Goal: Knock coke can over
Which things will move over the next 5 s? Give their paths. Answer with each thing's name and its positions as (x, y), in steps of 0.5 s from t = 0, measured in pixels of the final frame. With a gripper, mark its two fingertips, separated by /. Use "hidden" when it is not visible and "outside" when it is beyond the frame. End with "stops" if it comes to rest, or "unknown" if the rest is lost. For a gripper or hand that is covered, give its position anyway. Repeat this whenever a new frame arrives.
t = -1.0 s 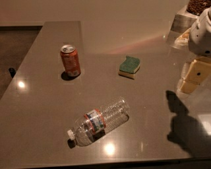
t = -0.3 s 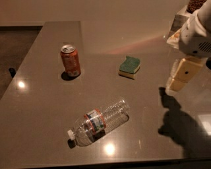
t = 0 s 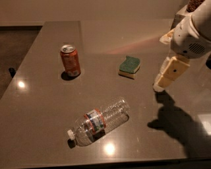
red coke can: (71, 61) (71, 61) (71, 61) (71, 61) (71, 61) (71, 60) (71, 57) (74, 52) (83, 47) (92, 50) (95, 54)
robot gripper: (157, 89)/(161, 40) (133, 85)/(142, 40) (109, 82)/(119, 41) (93, 79)/(103, 42) (77, 77)/(87, 43) (66, 73)/(75, 44) (63, 65)/(69, 44) (64, 57)/(68, 44) (74, 52)/(75, 40) (83, 56)/(84, 44) (88, 62)/(88, 49)

